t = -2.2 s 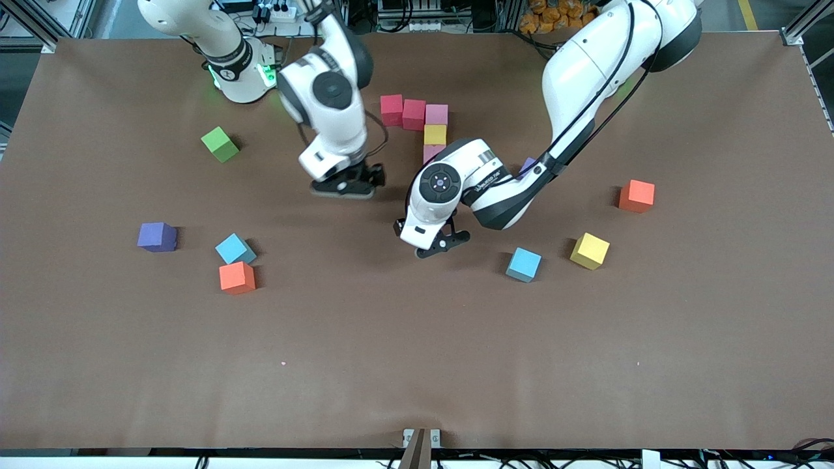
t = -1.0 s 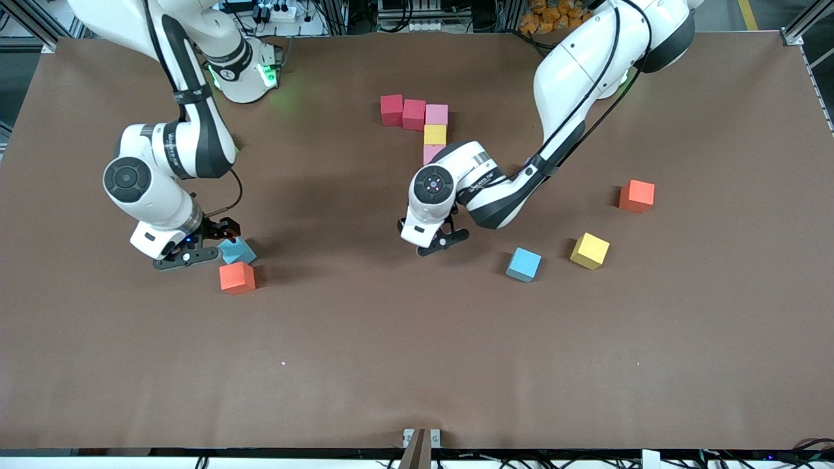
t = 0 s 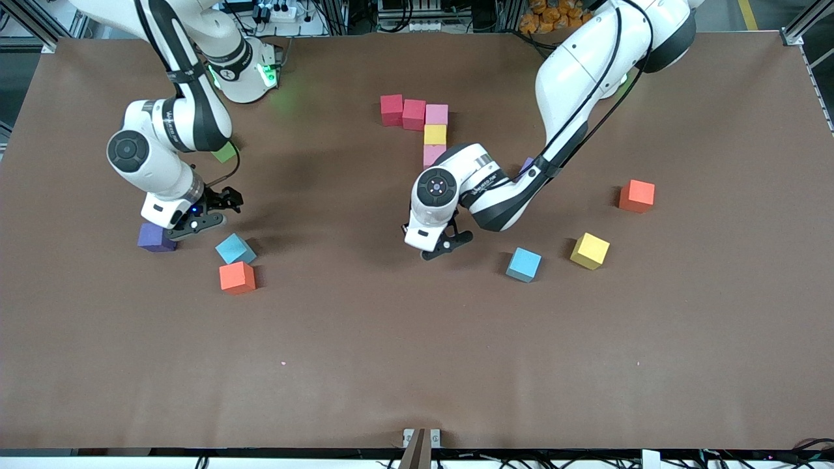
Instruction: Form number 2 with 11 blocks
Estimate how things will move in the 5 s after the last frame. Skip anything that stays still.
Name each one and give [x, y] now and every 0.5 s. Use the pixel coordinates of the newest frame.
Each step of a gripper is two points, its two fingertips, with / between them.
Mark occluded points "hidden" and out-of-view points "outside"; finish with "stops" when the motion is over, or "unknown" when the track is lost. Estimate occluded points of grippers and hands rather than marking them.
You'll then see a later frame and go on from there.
pink block: hidden hidden [402, 203] [397, 180] [396, 167] [392, 164] [394, 163] [395, 163] [399, 162] stops
robot's left gripper: [419, 233]/[437, 224] [413, 232]/[425, 217] [403, 216]/[408, 197] [400, 182]/[401, 164] [393, 177]/[394, 159] [393, 173]/[395, 156] [395, 172]/[397, 155] [397, 173]/[399, 155] [401, 172]/[402, 155] stops
robot's right gripper: [203, 221]/[237, 210] [200, 236]/[233, 219] [202, 245]/[233, 226] [203, 254]/[232, 232] [203, 256]/[231, 233] [209, 260]/[237, 236] [214, 261]/[242, 238] [219, 260]/[244, 237] [229, 258]/[244, 243] [230, 261]/[244, 245] [239, 262]/[250, 245]

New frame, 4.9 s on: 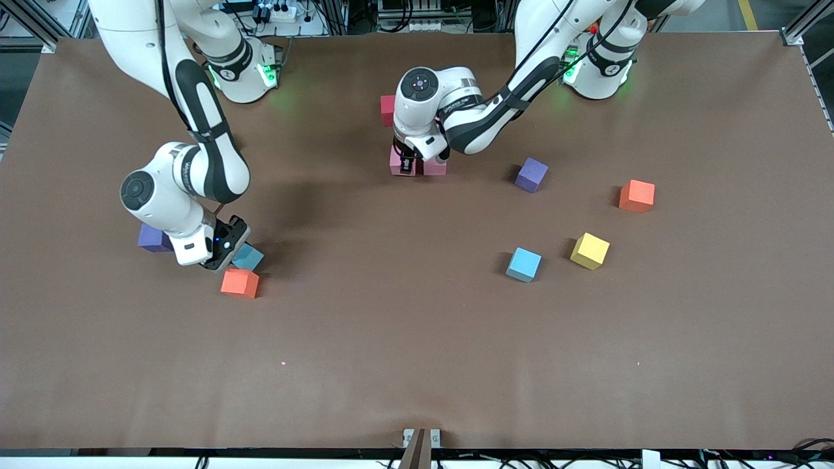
light blue block: [245, 257] [249, 262] [247, 267] [242, 267] [257, 263] [269, 256] [281, 252] hidden hidden hidden [338, 222]
robot's right gripper: [236, 262]/[248, 246] [239, 267]/[250, 249] [237, 274]/[248, 255] [230, 274]/[239, 254] [245, 270]/[254, 250] [259, 263]/[264, 242] [271, 261]/[275, 241] [278, 265]/[281, 245] [293, 257]/[294, 238] [315, 245]/[314, 226] [334, 228]/[333, 210]

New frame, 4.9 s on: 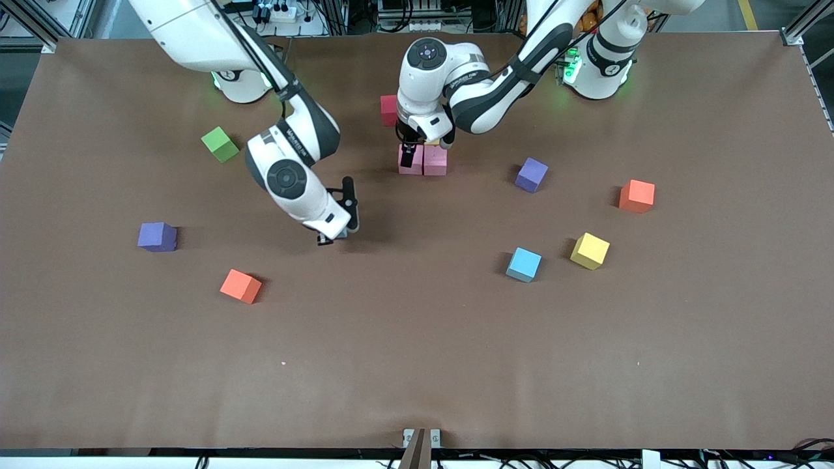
light blue block: [338, 228] [340, 204] [354, 178] [368, 166] [379, 159] stops
robot's left gripper: [405, 165]/[409, 136] [419, 170]/[423, 139] [451, 194]/[456, 161] [489, 223]/[497, 188] [511, 237]/[526, 204] [518, 241]/[537, 210] [526, 260]/[541, 227] [513, 273]/[527, 241] [521, 279]/[534, 247] stops
robot's right gripper: [330, 235]/[328, 216] [335, 211]/[333, 193] [349, 184]/[349, 166] [365, 170]/[366, 152] [374, 166]/[375, 149] [379, 166]/[381, 149] [381, 166]/[383, 149] [383, 166]/[385, 150] [384, 167]/[386, 150] [384, 171]/[386, 147] [377, 181]/[380, 151]

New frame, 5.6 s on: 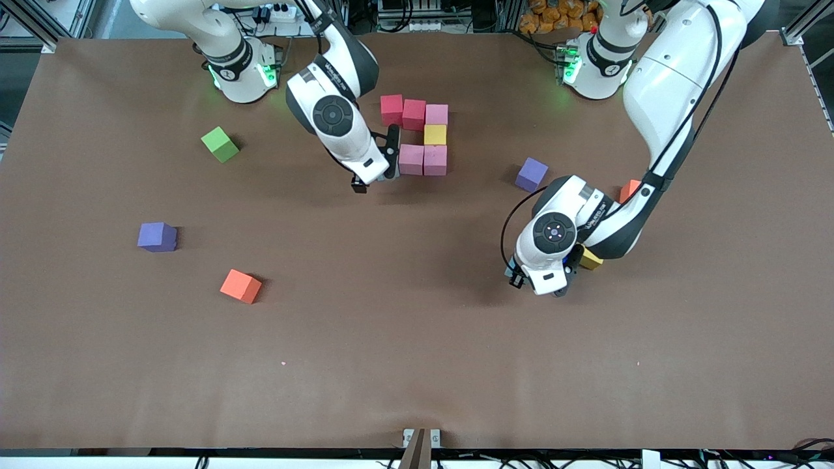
light blue block: [523, 267] hidden hidden [409, 194] [405, 197] [398, 199] [396, 195] [393, 193] stops
robot's left gripper: [517, 276]/[525, 258] [480, 252]/[491, 235] [429, 214]/[444, 202] [408, 198]/[426, 189] [394, 197]/[412, 190] [387, 197]/[405, 191] [384, 193]/[402, 188] [381, 191]/[400, 187] stops
robot's right gripper: [365, 184]/[368, 151] [339, 204]/[347, 170] [270, 239]/[289, 207] [209, 282]/[231, 250] [211, 314]/[227, 280] [232, 311]/[246, 277] [232, 307]/[245, 274] [220, 301]/[233, 267] [223, 304]/[237, 271] [225, 306]/[240, 274] [229, 302]/[239, 282]

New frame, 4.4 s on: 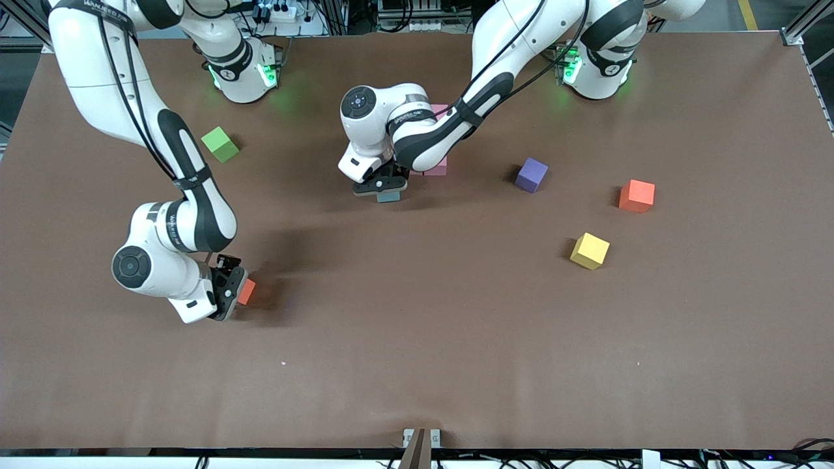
orange block: [238, 289] [237, 292] [240, 291] [243, 290] [245, 289] [242, 290] [245, 285] [267, 278] [302, 269] [333, 261] [364, 252]
robot's left gripper: [377, 187]/[396, 185] [378, 187]/[396, 185] [377, 186]/[396, 184] [376, 182]/[394, 181] [376, 182]/[394, 182] [374, 183]/[398, 183] [365, 183]/[398, 182] [379, 184]/[416, 178] [445, 199]/[484, 184] [525, 227]/[564, 208] [581, 244]/[616, 223]
robot's right gripper: [225, 306]/[239, 273] [228, 304]/[239, 279] [228, 302]/[238, 282] [230, 301]/[242, 281] [235, 296]/[250, 278] [232, 293]/[250, 279] [233, 288]/[252, 277] [254, 281]/[274, 273] [301, 265]/[322, 261] [332, 256]/[354, 254] [354, 248]/[375, 250]

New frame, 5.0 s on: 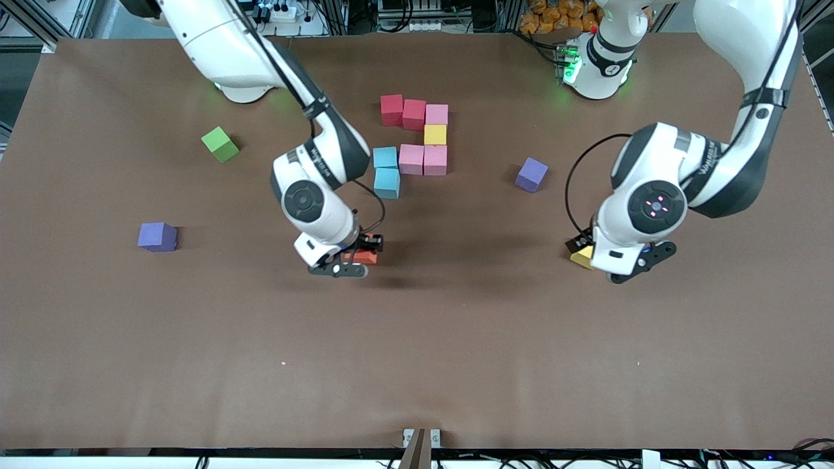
orange block: [362, 254] [385, 225] [376, 218] [382, 211] [384, 208] stops
yellow block: [589, 250] [589, 250] [589, 250] [589, 250] [589, 250] [589, 250] [589, 250] [589, 250] [589, 250] [583, 252] [563, 247]
robot's left gripper: [579, 243]/[615, 222] [571, 262]/[591, 230] [580, 264]/[594, 231] [585, 267]/[598, 234] [586, 266]/[599, 234] [590, 264]/[603, 234] [585, 263]/[599, 234] [582, 263]/[597, 234] [582, 262]/[596, 235] [581, 261]/[590, 243] [560, 256]/[568, 237]
robot's right gripper: [352, 250]/[373, 251] [375, 221]/[396, 223] [367, 216]/[387, 220] [374, 209]/[394, 212] [375, 207]/[395, 210] stops

